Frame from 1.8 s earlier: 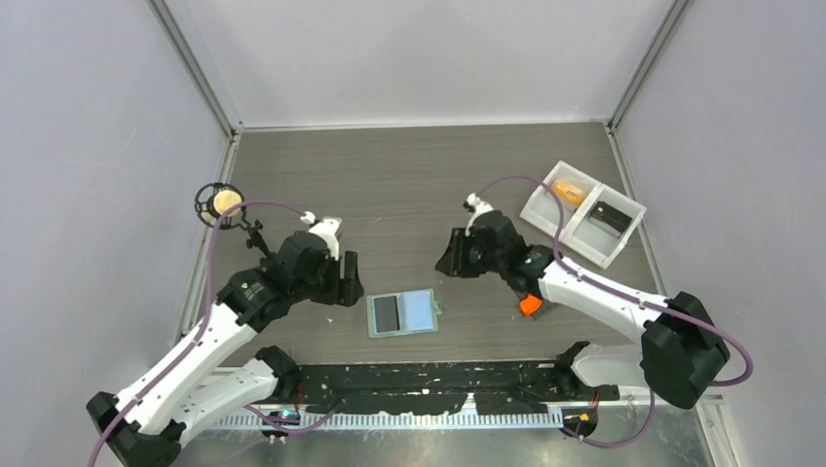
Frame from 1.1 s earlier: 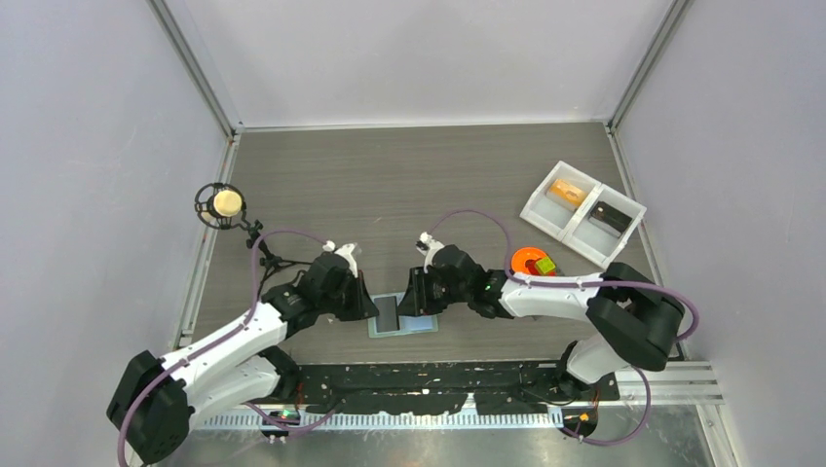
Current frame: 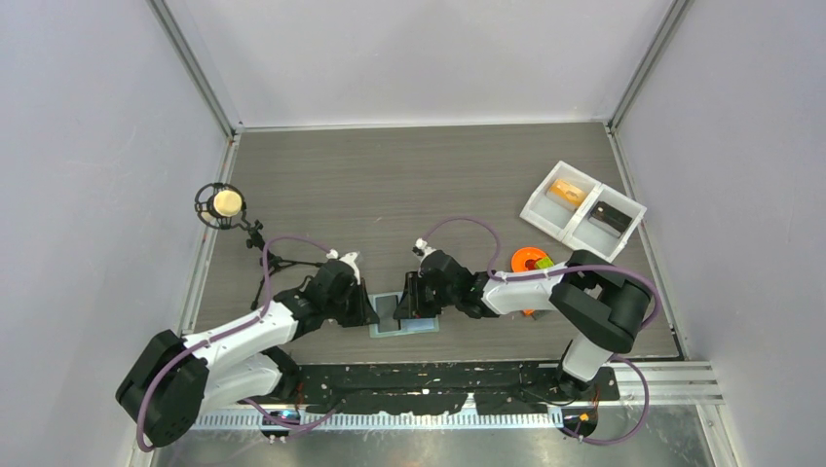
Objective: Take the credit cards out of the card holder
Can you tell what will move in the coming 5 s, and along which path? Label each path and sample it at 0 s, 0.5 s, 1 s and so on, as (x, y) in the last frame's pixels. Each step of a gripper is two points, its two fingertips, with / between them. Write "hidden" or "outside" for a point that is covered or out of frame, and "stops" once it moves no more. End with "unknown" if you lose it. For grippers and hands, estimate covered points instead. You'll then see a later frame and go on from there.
black credit card: (388, 313) (388, 313) (389, 312) (396, 308) (405, 297) (411, 283) (415, 278) hidden hidden hidden (412, 289)
robot's left gripper: (377, 319)/(377, 318) (377, 319)/(377, 319) (376, 319)/(377, 319) (376, 318)/(377, 318) (374, 312)/(381, 311) (380, 284)/(395, 291) (387, 284)/(408, 302) (400, 284)/(417, 304) (410, 288)/(410, 288) (402, 281)/(402, 282) (400, 296)/(400, 297)
robot's right gripper: (395, 316)/(401, 316) (398, 315)/(398, 315) (399, 313)/(400, 313) (402, 311)/(403, 311) (418, 296)/(418, 296) (423, 285)/(423, 285) (422, 280)/(422, 280) (422, 275)/(422, 275) (420, 273)/(421, 274) (434, 261)/(442, 261) (435, 272)/(440, 263)

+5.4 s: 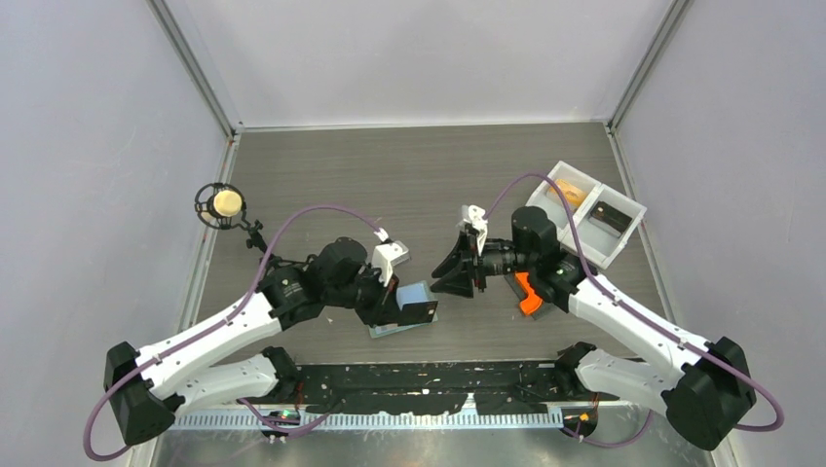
black credit card: (418, 312) (421, 322) (426, 312) (429, 259) (424, 254) (417, 275) (412, 296) (408, 310) (407, 311) (423, 283) (481, 209)
robot's left gripper: (402, 317)/(403, 317) (406, 325)/(407, 326) (404, 317)/(409, 323) (395, 277)/(410, 285) (418, 257)/(424, 260) (415, 278)/(415, 279) (406, 306)/(406, 307) (405, 312)/(405, 313) (405, 314)/(405, 314) (394, 307)/(405, 317) (367, 293)/(391, 312)
robot's right gripper: (431, 288)/(431, 275) (423, 320)/(421, 306) (418, 314)/(418, 313) (433, 241)/(433, 240) (432, 242)/(432, 242) (444, 244)/(446, 241) (429, 272)/(430, 265) (416, 290)/(416, 283) (415, 292)/(415, 287) (417, 275)/(417, 275) (502, 193)/(502, 193)

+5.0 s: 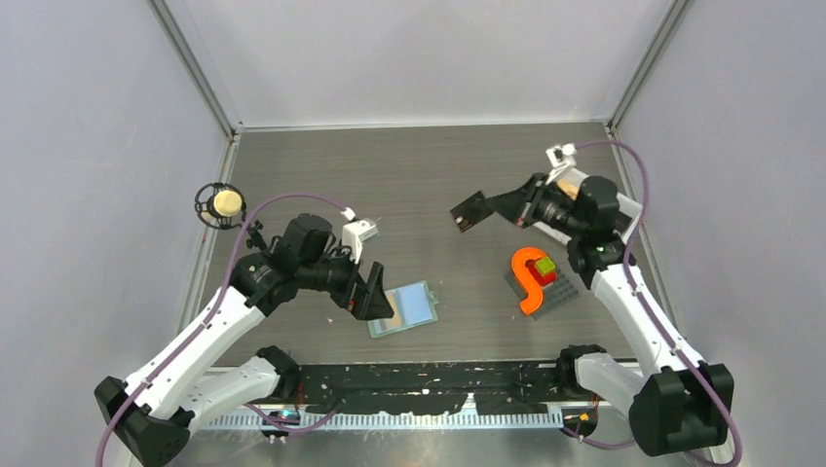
black credit card: (471, 210) (572, 194) (605, 205) (610, 210) (609, 210) (608, 211) (610, 216) hidden (610, 217) stops
robot's left gripper: (370, 293)/(393, 312) (346, 281)/(377, 300) (344, 281)/(375, 299) (344, 281)/(376, 299) (344, 281)/(376, 299) (344, 282)/(376, 299) (344, 282)/(376, 299) (338, 279)/(371, 296) (328, 281)/(363, 291) (355, 309)/(370, 308) (352, 308)/(366, 304)
robot's right gripper: (488, 200)/(488, 200) (591, 189)/(591, 189) (628, 205)/(628, 206) (626, 203)/(626, 204) (624, 206)/(625, 207) (624, 210)/(625, 211) (631, 203)/(633, 208) (623, 199)/(626, 204) (522, 191)/(531, 194) (433, 274)/(442, 272) (399, 305)/(414, 300)

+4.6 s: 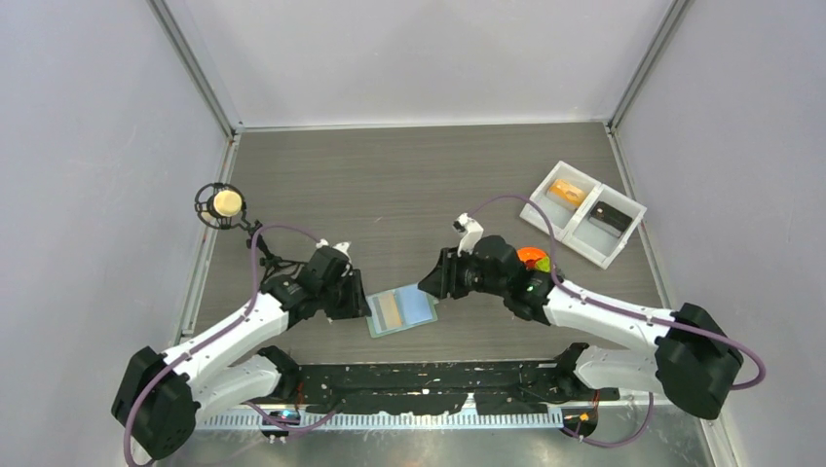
robot's left gripper: (360, 313)/(370, 311) (342, 302)/(361, 296) (312, 298)/(338, 291) (305, 299)/(331, 292) (305, 300)/(331, 293) (304, 301)/(331, 293) (305, 302)/(331, 294) (311, 307)/(335, 300) (333, 313)/(350, 308) (332, 306)/(348, 301) (308, 301)/(326, 294)
robot's right gripper: (420, 284)/(429, 282) (387, 308)/(405, 300) (376, 320)/(399, 307) (371, 322)/(393, 307) (370, 323)/(395, 307) (367, 322)/(394, 306) (366, 322)/(391, 308) (371, 323)/(392, 313) (373, 317)/(391, 313) (374, 313)/(391, 307) (362, 319)/(378, 310)

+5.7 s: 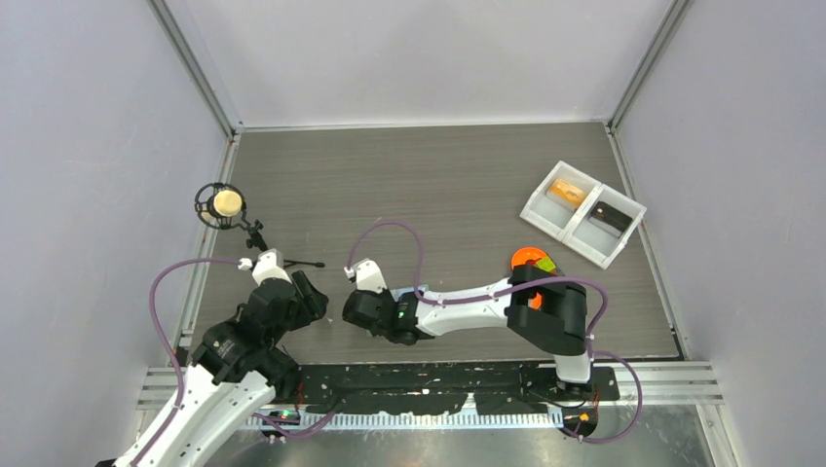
green card holder: (396, 308) (401, 309) (408, 311) (408, 311) (408, 311) (408, 311) (409, 310) (409, 314) stops
robot's left gripper: (306, 304)/(325, 297) (312, 305)/(330, 298) (324, 306)/(341, 300) (352, 306)/(366, 302) (330, 291)/(346, 285) (314, 298)/(332, 291) (315, 299)/(332, 292) (329, 303)/(344, 297) (364, 303)/(372, 300) (382, 305)/(388, 303) (404, 307)/(409, 306)
robot's right gripper: (376, 315)/(377, 314) (383, 307)/(384, 307) (412, 301)/(417, 300) (427, 297)/(437, 296) (377, 301)/(398, 295) (378, 308)/(398, 301) (386, 306)/(391, 305) (391, 310)/(395, 308) (404, 309)/(407, 308) (405, 310)/(406, 309) (406, 309)/(414, 306)

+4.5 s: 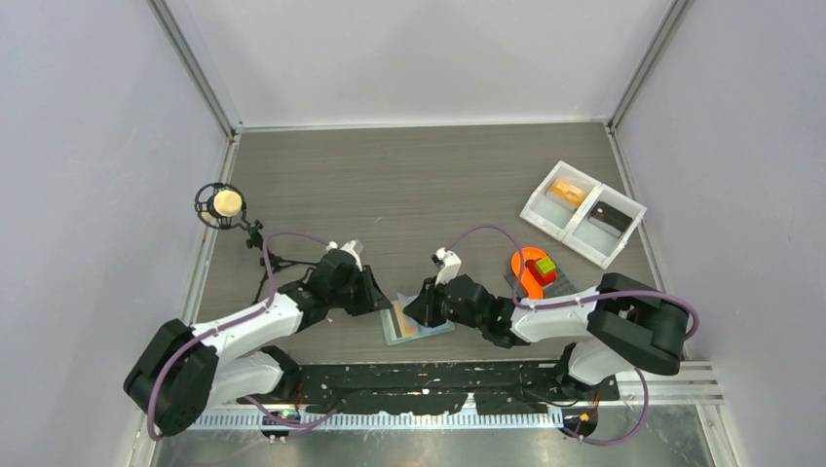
robot's left gripper: (384, 305)/(390, 304) (405, 308)/(410, 307) (416, 308)/(421, 307) (401, 297)/(408, 296) (410, 303)/(417, 301) (419, 305)/(427, 303) (423, 310)/(434, 308) (430, 310)/(441, 308) (413, 284)/(425, 281) (382, 308)/(388, 306) (389, 317)/(393, 316)
robot's right gripper: (405, 309)/(406, 309) (407, 308)/(417, 306) (428, 300)/(436, 297) (411, 314)/(417, 312) (410, 309)/(418, 305) (408, 318)/(416, 313) (414, 314)/(421, 310) (418, 316)/(423, 313) (418, 317)/(422, 314) (413, 321)/(418, 319) (410, 320)/(415, 318)

